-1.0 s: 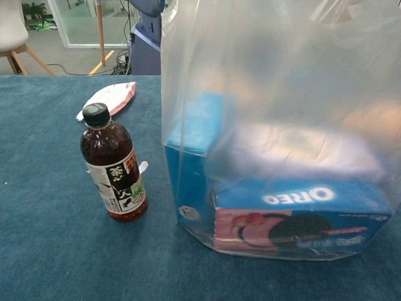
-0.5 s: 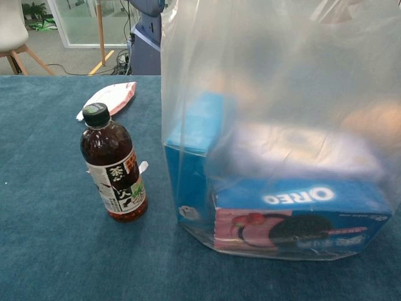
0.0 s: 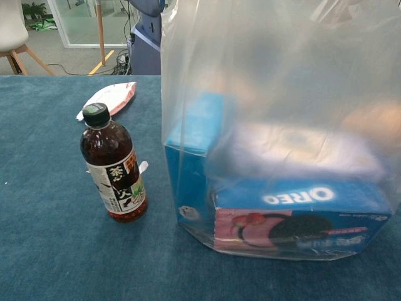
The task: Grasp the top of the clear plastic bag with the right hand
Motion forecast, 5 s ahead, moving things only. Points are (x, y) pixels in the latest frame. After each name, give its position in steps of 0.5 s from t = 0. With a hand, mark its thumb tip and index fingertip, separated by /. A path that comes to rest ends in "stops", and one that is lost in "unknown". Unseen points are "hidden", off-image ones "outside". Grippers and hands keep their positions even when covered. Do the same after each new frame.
clear plastic bag with snack boxes: (281, 127) (281, 127) (283, 128) (284, 129) (283, 129) (280, 128) (274, 127) (265, 127) (264, 127) (275, 128) (276, 129)
five-fingered robot hand: outside outside (400, 97)/(343, 15) (398, 107)/(291, 24) (361, 92)/(240, 16) (327, 69)/(217, 5) outside outside outside outside outside

